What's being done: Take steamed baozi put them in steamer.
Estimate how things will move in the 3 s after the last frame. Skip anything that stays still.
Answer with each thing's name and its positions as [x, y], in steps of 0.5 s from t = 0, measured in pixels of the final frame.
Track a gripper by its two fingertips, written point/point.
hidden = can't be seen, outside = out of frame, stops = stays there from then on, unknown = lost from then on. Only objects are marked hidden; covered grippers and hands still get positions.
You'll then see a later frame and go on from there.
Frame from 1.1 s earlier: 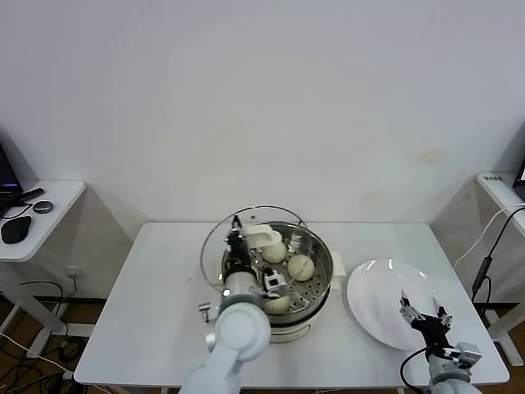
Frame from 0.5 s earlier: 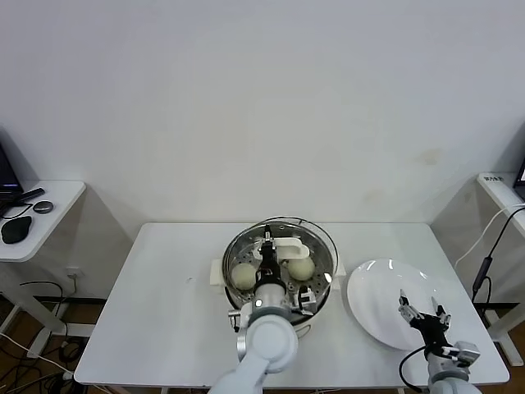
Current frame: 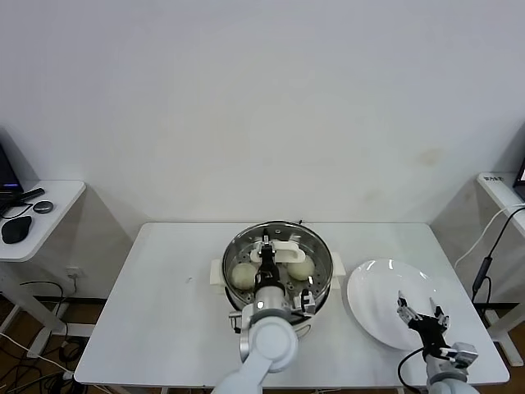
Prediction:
robot's left gripper: [267, 227]/[267, 230] [265, 228]/[265, 231] [265, 229]/[266, 235] [268, 235]/[274, 258] [221, 232]/[243, 258] [167, 267]/[204, 281] [140, 318]/[181, 322]
robot's right gripper: [427, 299]/[397, 291] [426, 299]/[396, 292] [425, 299]/[395, 292] [423, 300]/[394, 292] [408, 300]/[378, 296] [388, 307]/[356, 306] [386, 319]/[354, 321]

